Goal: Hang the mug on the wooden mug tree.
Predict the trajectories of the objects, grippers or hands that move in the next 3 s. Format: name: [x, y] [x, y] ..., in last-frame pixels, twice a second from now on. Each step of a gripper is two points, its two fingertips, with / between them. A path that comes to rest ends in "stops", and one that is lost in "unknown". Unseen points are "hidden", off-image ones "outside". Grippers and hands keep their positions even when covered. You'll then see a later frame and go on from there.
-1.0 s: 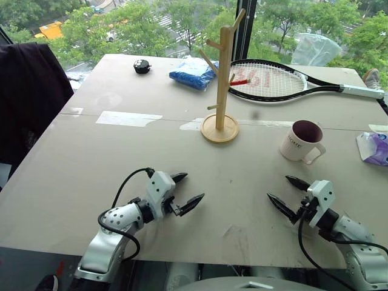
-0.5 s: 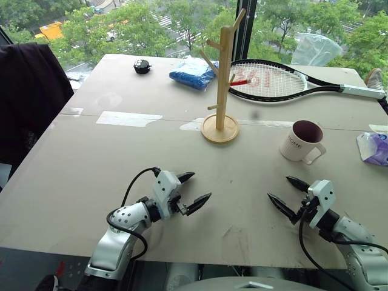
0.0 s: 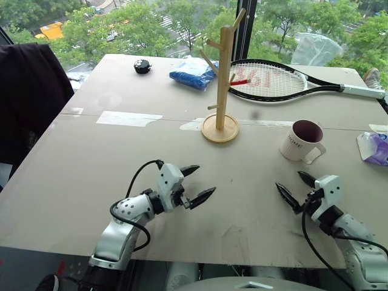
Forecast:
cream mug with dark interior: [303, 142] [303, 142] [300, 141] [286, 137] [263, 110] [243, 106] [235, 104]
left gripper: [199, 166]/[216, 187] [226, 153]/[238, 183] [231, 140]/[243, 172] [221, 128]/[240, 155] [197, 124]/[223, 142] [191, 127]/[219, 145] [191, 125]/[219, 145]
right gripper: [275, 182]/[298, 172] [300, 156]/[327, 154] [308, 154]/[319, 154] [296, 135]/[301, 132] [274, 93]/[276, 90] [251, 87]/[254, 83] [239, 85]/[242, 73]

